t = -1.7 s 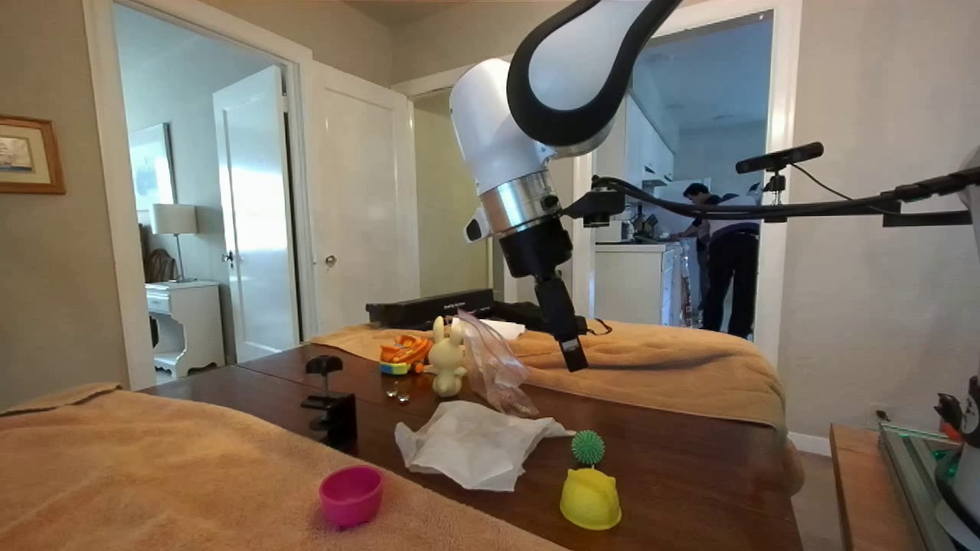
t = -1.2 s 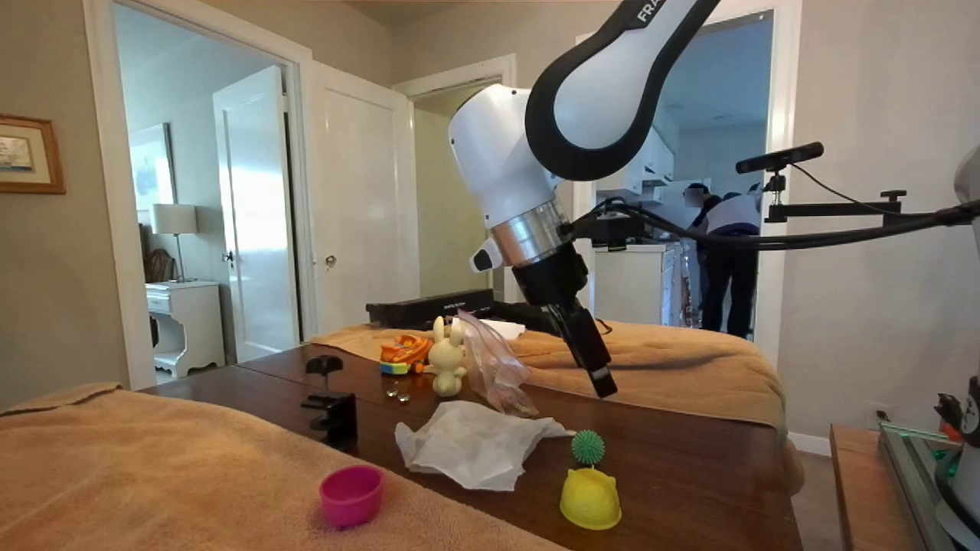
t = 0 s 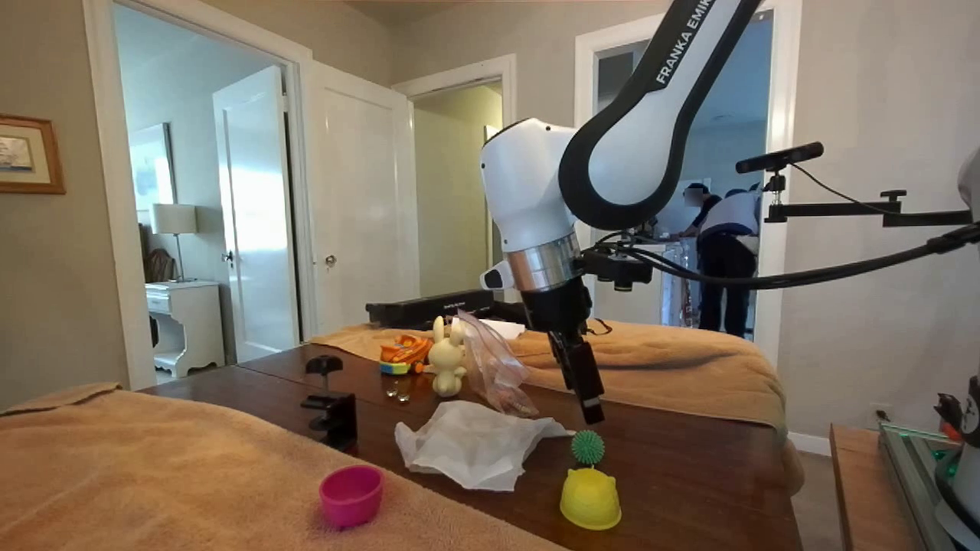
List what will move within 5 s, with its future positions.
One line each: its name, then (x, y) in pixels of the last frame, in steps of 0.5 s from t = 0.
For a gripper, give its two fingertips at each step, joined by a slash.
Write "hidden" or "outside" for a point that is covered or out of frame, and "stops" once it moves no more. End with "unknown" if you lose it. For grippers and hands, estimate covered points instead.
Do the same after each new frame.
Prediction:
green spiky ball: (588, 447) (588, 447) (588, 447) (588, 447) (589, 448) (596, 453) (603, 456) (601, 451) (589, 421) (619, 355) (625, 319)
gripper: (573, 386)/(592, 418) (564, 402)/(584, 434) (556, 411)/(575, 443) (561, 421)/(583, 453) (575, 426)/(600, 455) (592, 438)/(604, 452) (600, 439)/(601, 441) (598, 438)/(599, 438) (579, 405)/(579, 406) (608, 336)/(609, 337) (621, 302)/(622, 302)

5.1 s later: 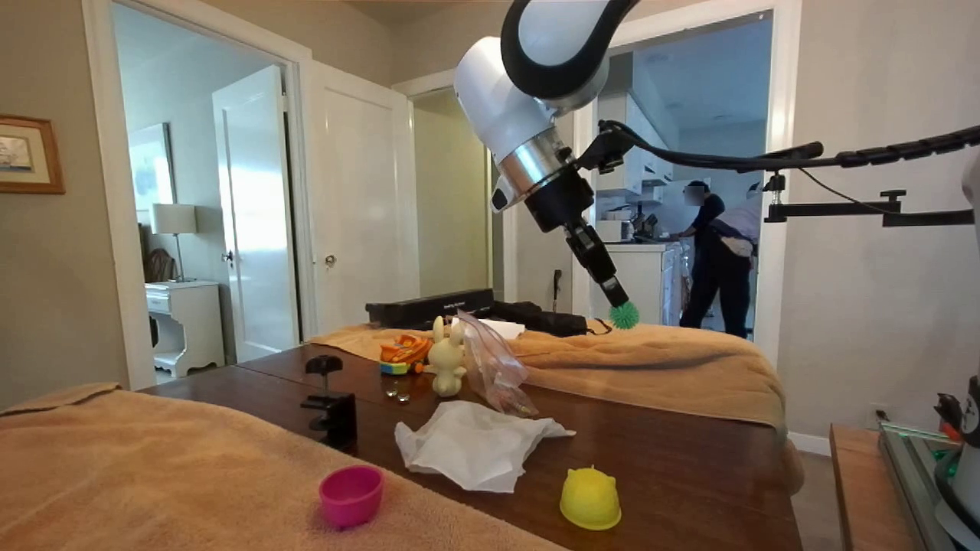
green spiky ball: (625, 315) (579, 321) (541, 324) (520, 325) (504, 327) (491, 330) (481, 334) (446, 349) (404, 372) (367, 400) (341, 426)
gripper: (618, 302)/(618, 302) (572, 308)/(572, 309) (542, 315)/(542, 316) (520, 313)/(520, 314) (503, 317)/(502, 318) (492, 321)/(492, 321) (483, 322)/(482, 323) (453, 335)/(453, 335) (407, 357)/(407, 358) (373, 380)/(373, 381) (343, 418)/(343, 419)

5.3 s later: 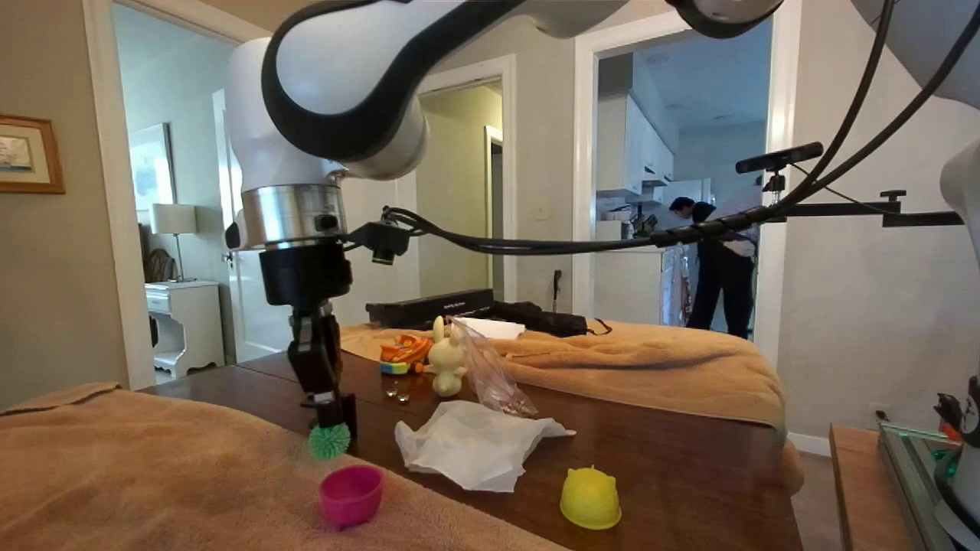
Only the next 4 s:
green spiky ball: (329, 439) (334, 436) (340, 455) (346, 476) (349, 485) stops
gripper: (333, 420)/(333, 421) (335, 415)/(335, 415) (352, 424)/(352, 425) (356, 420)/(355, 428) (349, 402)/(345, 424) (386, 306)/(369, 319) (473, 258)/(451, 262) (500, 258)/(475, 264) (507, 248)/(477, 254)

